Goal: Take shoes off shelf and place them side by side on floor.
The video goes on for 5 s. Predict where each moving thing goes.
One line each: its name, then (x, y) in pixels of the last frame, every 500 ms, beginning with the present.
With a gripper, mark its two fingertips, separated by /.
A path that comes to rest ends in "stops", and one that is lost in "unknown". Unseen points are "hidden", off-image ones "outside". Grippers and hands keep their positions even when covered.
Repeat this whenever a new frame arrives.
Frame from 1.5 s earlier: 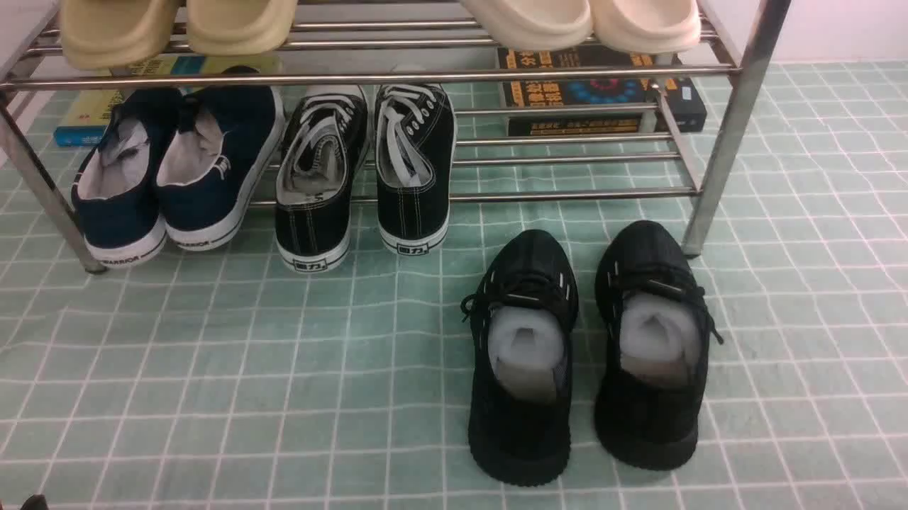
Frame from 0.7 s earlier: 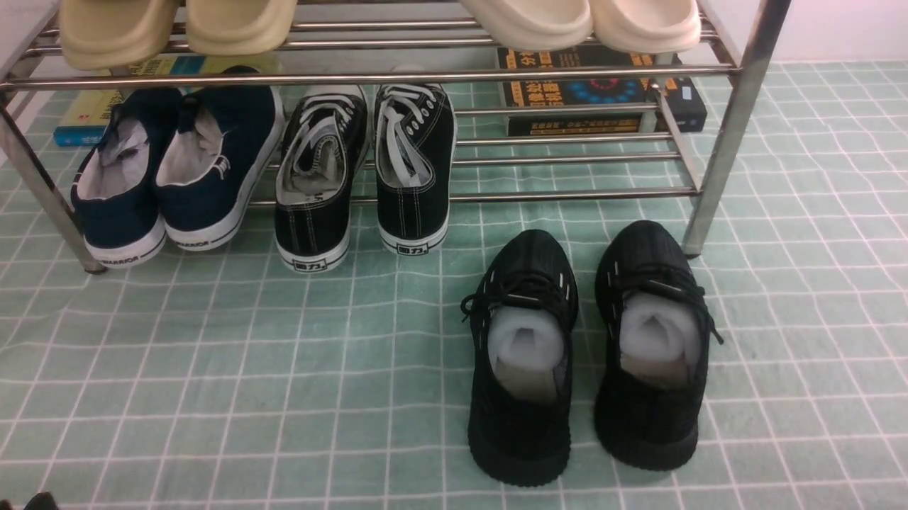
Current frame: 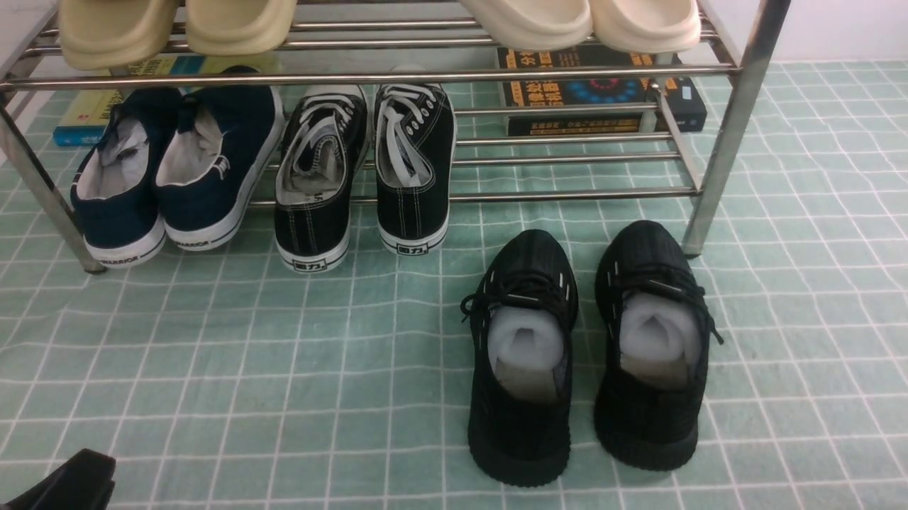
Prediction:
navy slip-on shoe: (125, 180) (125, 180) (125, 180) (125, 180) (125, 180) (125, 181) (104, 206) (66, 277) (85, 376) (98, 380) (109, 392)
robot's left gripper: (88, 483)/(88, 462) (89, 503)/(89, 503) (23, 303)/(24, 303) (24, 186)/(47, 176) (38, 183)/(90, 169) (61, 198)/(106, 186) (74, 210)/(79, 208) outside (21, 380)/(28, 377) (28, 390)/(39, 385) outside/(42, 344)

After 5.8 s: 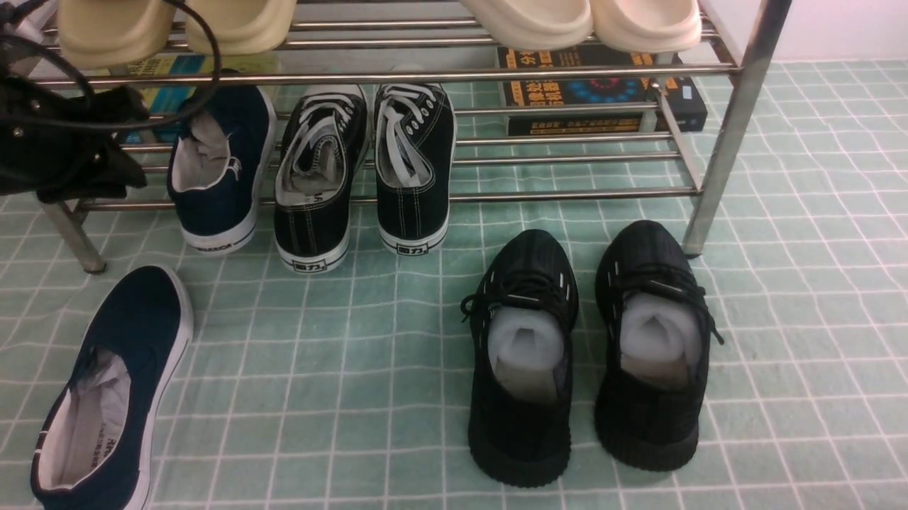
navy slip-on shoe: (221, 162) (221, 162) (209, 167) (150, 236) (135, 306) (185, 330) (210, 340) (231, 348) (240, 358) (239, 367) (239, 376)
robot's left gripper: (125, 186)/(140, 178) (157, 185)/(195, 169) (183, 202)/(185, 201) (56, 217)/(59, 216) (99, 348)/(102, 346) (139, 352)/(143, 351) (168, 364)/(172, 362) (191, 372)/(194, 370) (195, 375)/(201, 373) (157, 349)/(199, 339) (60, 337)/(60, 337)

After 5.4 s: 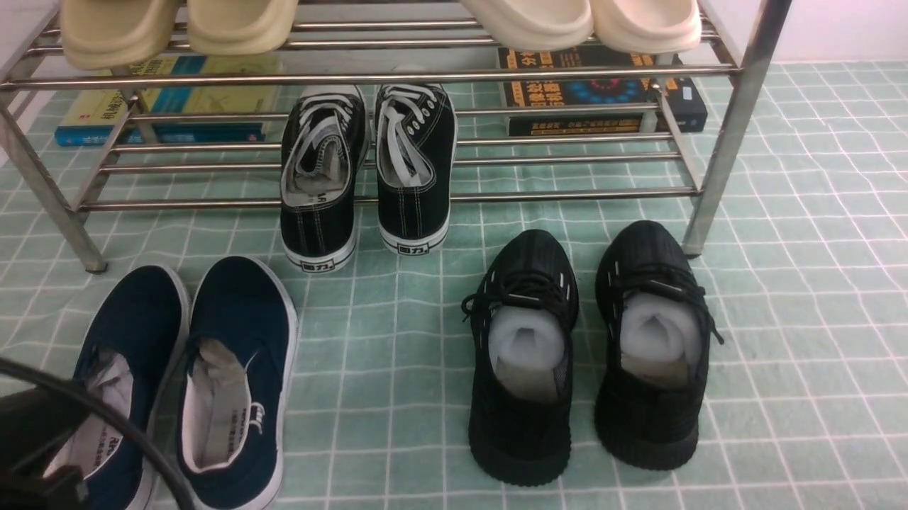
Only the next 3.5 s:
robot's left gripper: (73, 396)/(73, 396) (65, 449)/(67, 449) (59, 457)/(62, 458) (50, 505)/(55, 505) outside stops

